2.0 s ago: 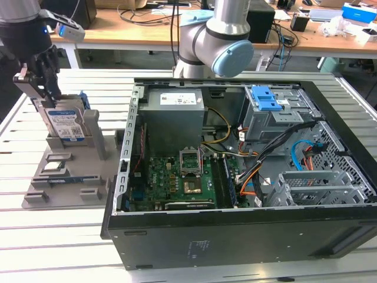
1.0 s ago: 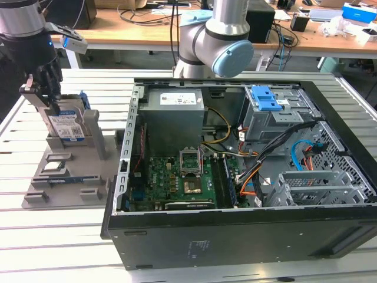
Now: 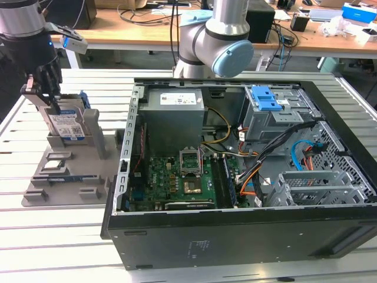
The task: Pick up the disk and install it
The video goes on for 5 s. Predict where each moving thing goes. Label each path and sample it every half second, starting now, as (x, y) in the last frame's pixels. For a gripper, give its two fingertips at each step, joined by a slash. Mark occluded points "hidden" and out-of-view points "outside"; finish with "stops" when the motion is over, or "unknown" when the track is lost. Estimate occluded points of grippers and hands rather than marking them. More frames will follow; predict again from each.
hard disk in blue caddy: (67, 121) (67, 120) (66, 119) (66, 118) (65, 116) (64, 112) (62, 108) (61, 105) (59, 101) (59, 99) (57, 97)
gripper: (59, 107)/(56, 115) (59, 107)/(56, 115) (59, 107)/(56, 115) (59, 105)/(55, 113) (57, 101)/(53, 109) (56, 97)/(52, 105) (54, 93)/(50, 100) (53, 89)/(49, 97) (52, 86)/(48, 94) (51, 83)/(47, 91) (50, 81)/(46, 89)

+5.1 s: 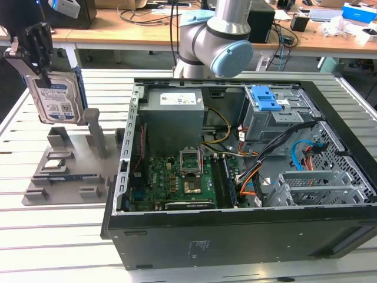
hard disk in blue caddy: (57, 96) (56, 93) (54, 88) (52, 83) (50, 78) (48, 73) (46, 67) (44, 61) (42, 56) (40, 50) (39, 45)
gripper: (50, 80)/(46, 88) (48, 76)/(44, 83) (46, 71)/(42, 79) (45, 66)/(40, 74) (42, 60)/(37, 67) (40, 53)/(34, 60) (37, 46)/(31, 53) (35, 41)/(29, 48) (33, 36)/(27, 43) (31, 31)/(25, 37) (28, 25)/(22, 31)

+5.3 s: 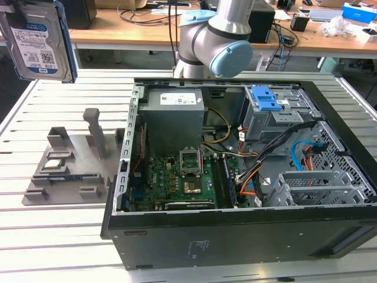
hard disk in blue caddy: (38, 42) (36, 37) (34, 32) (32, 27) (30, 22) (28, 16) (26, 11) (24, 7) (23, 3) (21, 1) (19, 0)
gripper: (27, 21)/(20, 27) (24, 15)/(18, 22) (22, 9)/(15, 15) (19, 2)/(12, 8) outside/(10, 2) outside outside outside outside outside outside

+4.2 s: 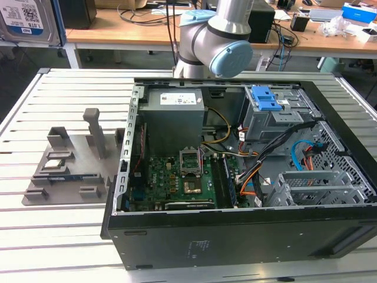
hard disk in blue caddy: (22, 2) (20, 1) (18, 0) (16, 0) (21, 0) (29, 0) (42, 0) (55, 0) (69, 0) (81, 0) (92, 0)

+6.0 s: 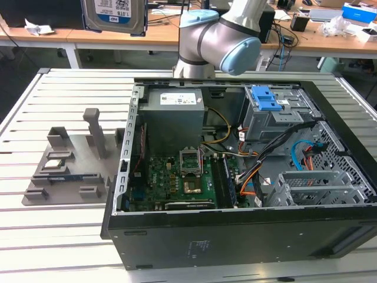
hard disk in blue caddy: (114, 0) (120, 0) (128, 0) (137, 0) (147, 0) (156, 0) (163, 0) (169, 0) (174, 0) (180, 0) (185, 0)

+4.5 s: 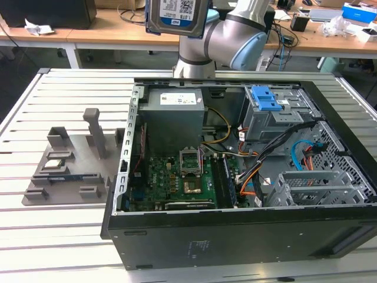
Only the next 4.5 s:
hard disk in blue caddy: (180, 0) (185, 0) (190, 0) (195, 0) (199, 0) (210, 8) (216, 15) (218, 17) stops

